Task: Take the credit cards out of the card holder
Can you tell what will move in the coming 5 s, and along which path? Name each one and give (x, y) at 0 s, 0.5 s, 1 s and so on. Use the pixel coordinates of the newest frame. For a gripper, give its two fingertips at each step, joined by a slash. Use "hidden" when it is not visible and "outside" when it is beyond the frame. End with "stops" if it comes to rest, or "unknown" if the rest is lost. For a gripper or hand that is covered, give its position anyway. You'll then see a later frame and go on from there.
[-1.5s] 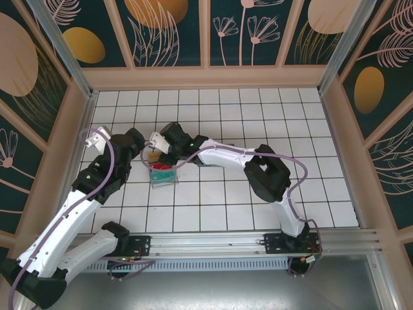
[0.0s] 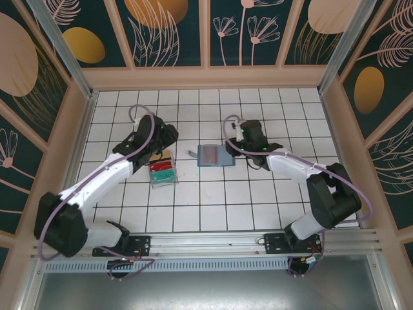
robot's left gripper: (164, 138)/(173, 132) (197, 150)/(201, 147) (202, 154)/(205, 153) (204, 156)/(206, 155) (206, 156)/(212, 153) (215, 151)/(221, 149) (218, 149)/(224, 147) (201, 148)/(203, 147) (201, 152)/(202, 151) stops
robot's right gripper: (227, 144)/(232, 143) (236, 154)/(236, 154) (236, 158)/(236, 158) (236, 158)/(236, 158) (236, 158)/(236, 158) (236, 158)/(236, 158) (235, 156)/(235, 156) (232, 151)/(233, 151) (219, 147)/(221, 147) (215, 153)/(217, 154) (214, 154)/(215, 155)

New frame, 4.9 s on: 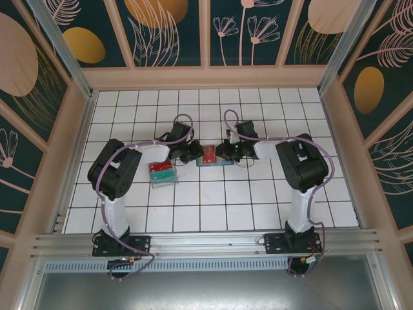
red credit card: (208, 154) (211, 154) (213, 154) (213, 154) (211, 154) (209, 154) (210, 154) (216, 154) (224, 151) (229, 141) (228, 135)
robot's left gripper: (201, 154)/(203, 153) (201, 154)/(201, 154) (202, 154)/(202, 154) (201, 154)/(203, 153) (199, 155)/(201, 154) (199, 154)/(200, 154) (199, 154)/(200, 154) (199, 154)/(200, 154) (200, 154)/(200, 154) (203, 144)/(210, 140) (212, 133)/(215, 129)
robot's right gripper: (214, 154)/(215, 155) (215, 155)/(215, 155) (220, 155)/(221, 155) (218, 154)/(218, 154) (215, 154)/(215, 154) (214, 155)/(215, 155) (216, 154)/(216, 154) (221, 155)/(221, 155) (230, 151)/(230, 151) (234, 142)/(234, 142) (234, 136)/(234, 136)

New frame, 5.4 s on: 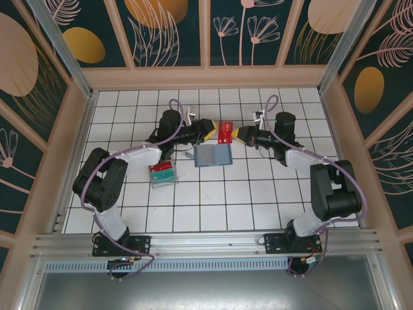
red credit card: (225, 132) (223, 132) (221, 134) (210, 136) (183, 146) (165, 159) hidden hidden hidden hidden (161, 165)
robot's left gripper: (215, 130)/(217, 126) (215, 130)/(217, 127) (218, 128)/(218, 128) (210, 133)/(210, 132) (181, 137)/(181, 137) (167, 152)/(167, 153) (161, 167)/(161, 168) (162, 165)/(163, 166) (163, 167)/(164, 168) (160, 161)/(162, 167) (156, 145)/(166, 162)
robot's right gripper: (232, 133)/(232, 133) (230, 133)/(230, 134) (229, 133)/(230, 135) (229, 134)/(234, 140) (230, 129)/(241, 128) (230, 136)/(244, 131) stops

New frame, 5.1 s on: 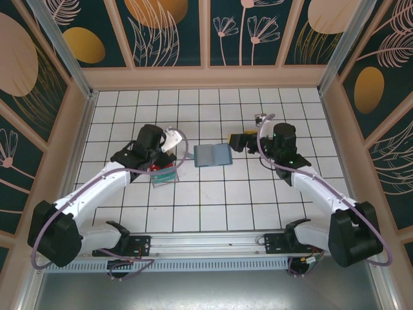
robot's left gripper: (155, 133)/(170, 152) (161, 112)/(184, 117) (185, 137)/(194, 135) (195, 152)/(203, 149) (195, 157)/(203, 154) (196, 156)/(204, 153) (197, 157)/(205, 154) (198, 156)/(210, 153) (198, 155)/(216, 149) (195, 154)/(213, 150) (197, 150)/(205, 148)
robot's right gripper: (229, 136)/(244, 133) (230, 136)/(243, 139) (228, 149)/(231, 150) (227, 156)/(231, 157) (227, 156)/(231, 157) (227, 156)/(231, 157) (227, 156)/(229, 157) (227, 156)/(229, 157) (227, 157)/(229, 157) (229, 155)/(233, 156) (220, 148)/(223, 149)

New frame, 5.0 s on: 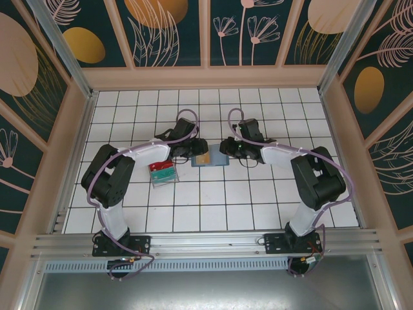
robot's left gripper: (196, 150)/(205, 148) (197, 152)/(199, 152) (197, 156)/(198, 155) stops
robot's right gripper: (220, 148)/(223, 149) (212, 153)/(214, 154) (209, 154)/(211, 155) (208, 155)/(210, 156) (209, 156)/(209, 156) (211, 156)/(212, 156) (210, 155)/(211, 155) (207, 153)/(210, 155) (207, 154)/(210, 156) (210, 155)/(210, 155) (213, 155)/(214, 156)

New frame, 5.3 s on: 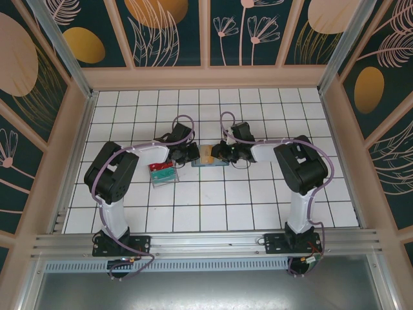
gold credit card: (207, 154) (211, 154) (218, 152) (223, 143) (221, 136) (218, 134) (216, 135) (212, 136) (192, 140) (166, 151) (161, 154)
robot's left gripper: (196, 156)/(197, 156) (196, 156)/(197, 156) (196, 156)/(197, 155) (199, 148)/(206, 145) (208, 139)/(211, 135) (210, 137)/(213, 133) (212, 134)/(212, 134) (209, 134)/(209, 134) (185, 132)/(186, 132) (163, 147)/(164, 147) (159, 156)/(160, 156)
robot's right gripper: (211, 154)/(213, 155) (216, 153)/(217, 153) (225, 153)/(225, 153) (229, 142)/(229, 142) (228, 136)/(228, 136) (225, 135)/(225, 135) (224, 136)/(224, 137) (223, 134)/(229, 140) (226, 129)/(237, 133) (224, 137)/(238, 133) (225, 135)/(240, 131)

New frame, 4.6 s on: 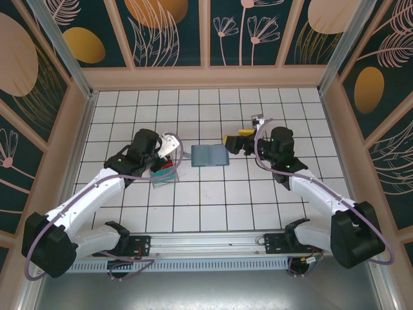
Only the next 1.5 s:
robot's left gripper: (162, 149)/(162, 149) (159, 158)/(160, 158) stops

